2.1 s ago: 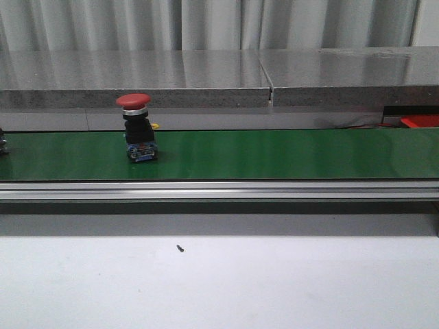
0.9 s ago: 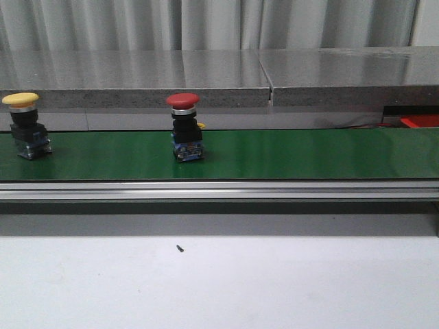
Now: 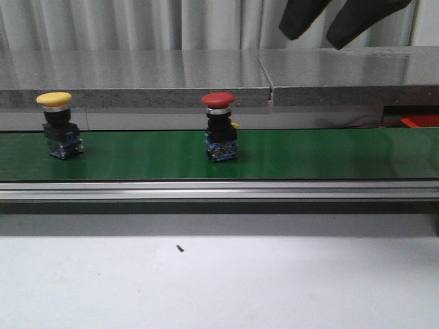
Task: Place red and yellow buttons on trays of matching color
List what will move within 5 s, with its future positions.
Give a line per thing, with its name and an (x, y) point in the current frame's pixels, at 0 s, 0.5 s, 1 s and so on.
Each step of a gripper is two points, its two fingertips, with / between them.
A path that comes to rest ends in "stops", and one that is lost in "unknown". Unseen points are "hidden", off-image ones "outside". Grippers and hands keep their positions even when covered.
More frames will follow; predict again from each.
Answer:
red mushroom push button: (220, 127) (239, 127) (254, 127) hidden hidden hidden hidden hidden hidden hidden hidden
yellow mushroom push button: (60, 126) (78, 126) (97, 125) (116, 125) (134, 125) (153, 125) (171, 125) (190, 125) (209, 125) (227, 124) (245, 124)
robot's right gripper: (300, 32)/(337, 41) (243, 87)/(276, 92) (240, 120)/(265, 122) (317, 60)/(342, 65) outside outside outside outside outside outside outside

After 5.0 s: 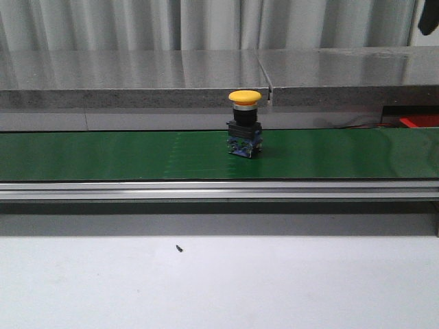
yellow mushroom push button: (245, 124) (262, 124) (281, 124) (299, 123) (324, 107) hidden hidden hidden hidden hidden hidden
robot's right gripper: outside (352, 38)/(396, 43) (289, 72)/(338, 77) (278, 110)/(318, 110) (298, 110)/(321, 109) (400, 52)/(428, 52) outside outside outside outside outside

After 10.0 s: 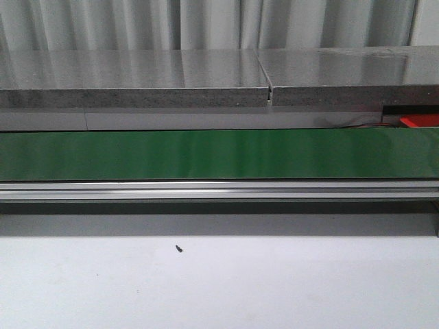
red mushroom push button: hidden hidden hidden hidden hidden hidden hidden hidden hidden (2, 149) (10, 135)

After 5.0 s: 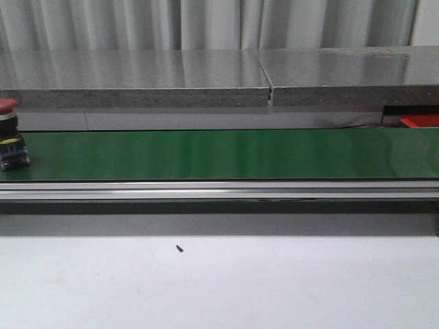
red mushroom push button: (10, 135) (28, 134) (47, 134) (67, 134) (86, 134) (107, 134) (128, 134) (148, 134) (168, 133) (188, 133) (208, 133)
yellow mushroom push button: hidden hidden hidden hidden hidden hidden hidden hidden hidden (11, 133) (22, 133)

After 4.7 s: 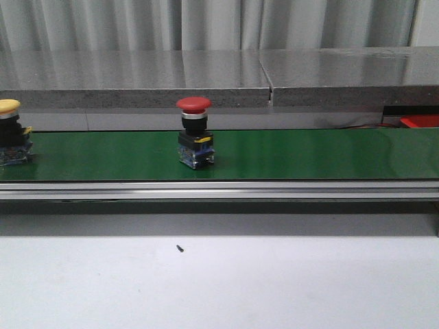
red mushroom push button: (195, 133) (216, 133) (235, 133) (254, 133) (274, 132) (295, 132) (314, 132) (367, 105) (427, 69) hidden hidden
yellow mushroom push button: (11, 133) (30, 132) (47, 132) (65, 132) (84, 131) (103, 131) (122, 131) (143, 131) (164, 131) (183, 130) (203, 130)
robot's right gripper: outside outside outside outside (376, 46)/(429, 48) (319, 83)/(359, 82) (306, 114)/(341, 111) (319, 106)/(341, 106) outside outside outside

